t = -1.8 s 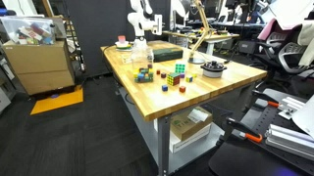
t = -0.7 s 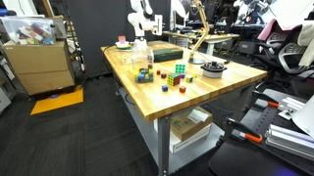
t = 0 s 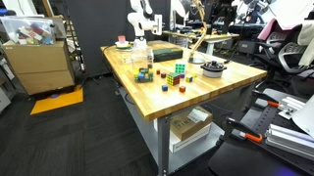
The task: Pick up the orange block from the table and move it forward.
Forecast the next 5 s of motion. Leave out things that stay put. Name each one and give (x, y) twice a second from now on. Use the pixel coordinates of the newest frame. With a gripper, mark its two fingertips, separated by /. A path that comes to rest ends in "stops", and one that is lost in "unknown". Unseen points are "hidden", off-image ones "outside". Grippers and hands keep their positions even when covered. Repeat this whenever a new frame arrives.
gripper: (223, 33)/(210, 34) (209, 49)/(196, 54) (208, 51)/(195, 56) (202, 62)/(192, 69) (190, 71)/(179, 76) (191, 71)/(179, 77) (191, 73)/(181, 79) (191, 74)/(181, 79) (191, 74)/(181, 79) (185, 78)/(175, 82) (186, 82)/(177, 86)

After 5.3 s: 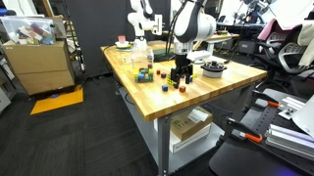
orange block: (183, 89) (183, 89) (181, 83) (179, 75) (177, 67) (176, 64) (176, 60) (175, 59) (176, 63) (178, 67) (180, 71)
gripper: (187, 84)/(177, 88) (185, 86)/(178, 90) (183, 89)/(180, 90) (180, 80)/(177, 82) (179, 66)/(175, 67) (178, 65)/(175, 66) (178, 60)/(174, 61) (177, 59)/(173, 60) (177, 61)/(173, 62) (178, 63)/(174, 64) (182, 70)/(178, 71)

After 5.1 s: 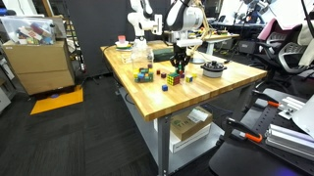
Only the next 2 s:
orange block: (181, 72) (179, 75) (178, 78) stops
gripper: (182, 73)/(179, 73) (181, 76)/(178, 77) (184, 74)/(174, 76) (181, 68)/(169, 71) (182, 66)/(170, 68)

